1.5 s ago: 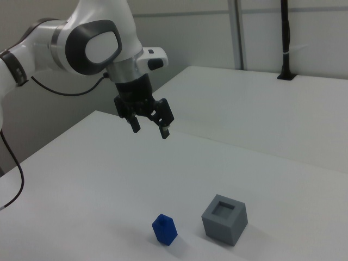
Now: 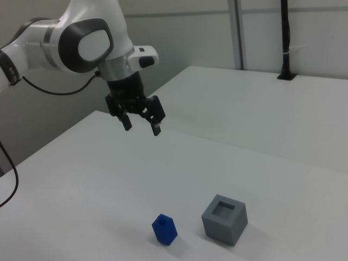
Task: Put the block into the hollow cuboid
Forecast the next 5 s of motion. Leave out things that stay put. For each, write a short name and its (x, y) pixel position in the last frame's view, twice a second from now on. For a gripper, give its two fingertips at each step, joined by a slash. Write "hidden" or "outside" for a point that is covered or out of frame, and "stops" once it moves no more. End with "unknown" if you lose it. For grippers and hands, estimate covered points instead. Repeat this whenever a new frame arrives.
gripper: (157, 134)/(131, 129) (136, 128)/(109, 126) (151, 133)/(125, 129) (159, 138)/(133, 134) (146, 134)/(120, 131) (152, 136)/(125, 132) (160, 139)/(134, 134) stops

